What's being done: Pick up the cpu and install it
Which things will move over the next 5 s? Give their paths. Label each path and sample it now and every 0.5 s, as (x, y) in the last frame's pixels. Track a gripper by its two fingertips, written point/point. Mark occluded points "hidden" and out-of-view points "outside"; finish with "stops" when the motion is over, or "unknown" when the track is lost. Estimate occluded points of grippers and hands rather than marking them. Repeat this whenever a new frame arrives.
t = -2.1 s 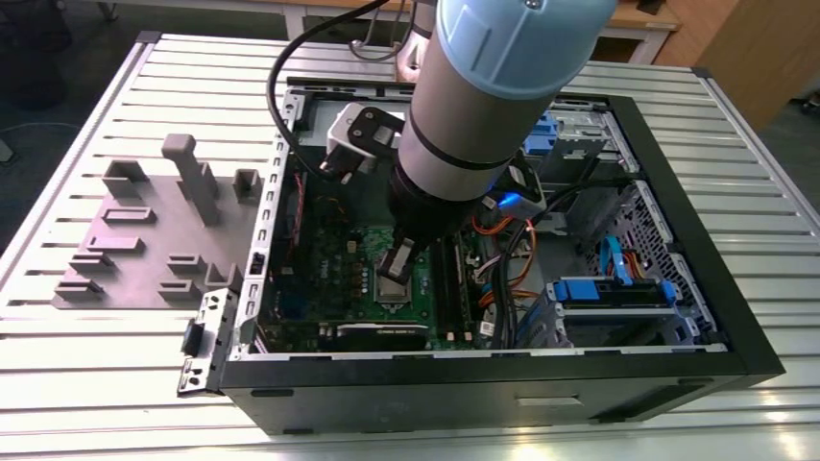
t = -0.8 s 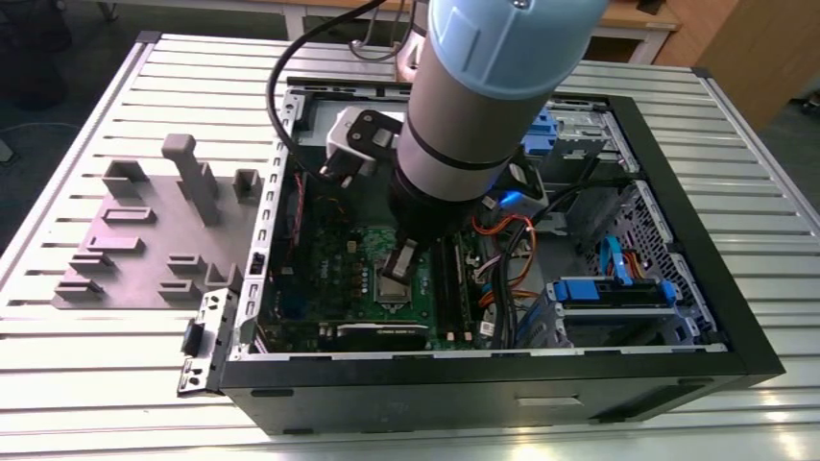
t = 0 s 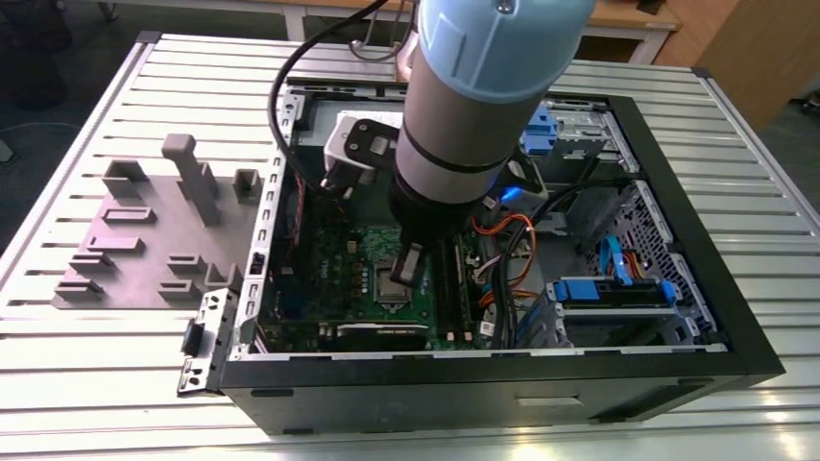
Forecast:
gripper: (416, 263)/(416, 264) (419, 263)/(418, 264) (420, 262)/(420, 262) (420, 261)/(420, 262) (420, 261)/(420, 262) (421, 260)/(421, 261) (426, 257)/(425, 257) (428, 249)/(428, 250) (429, 241)/(429, 242) (432, 236)/(432, 237) (433, 236)/(433, 236)

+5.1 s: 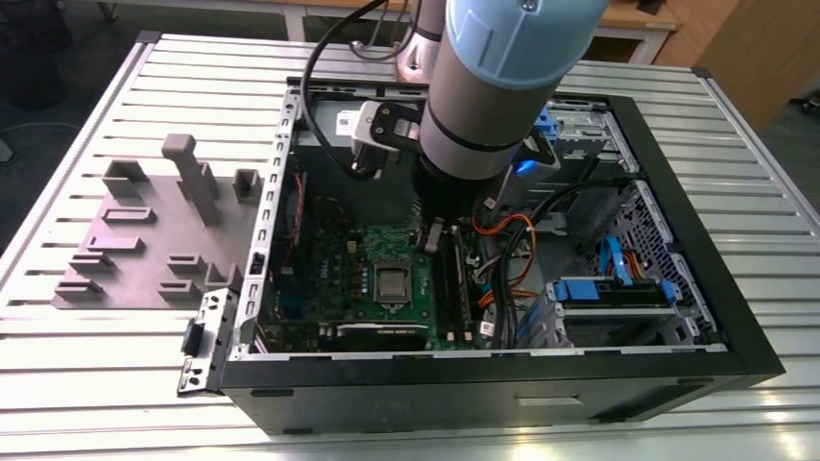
gripper: (433, 235)/(433, 236) (434, 231)/(434, 232) (435, 227)/(435, 227) stops

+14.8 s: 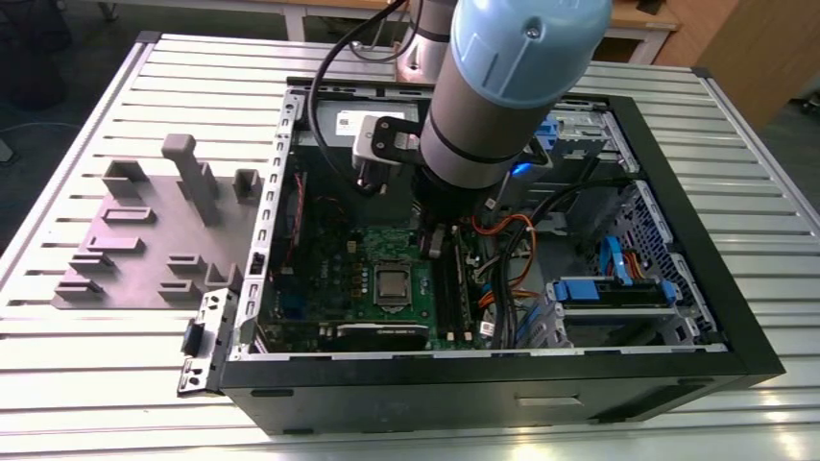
gripper: (430, 237)/(430, 237) (430, 237)/(430, 237) (430, 238)/(430, 238) (428, 242)/(428, 242) (426, 245)/(426, 245) (426, 248)/(426, 248) (425, 251)/(425, 252) stops

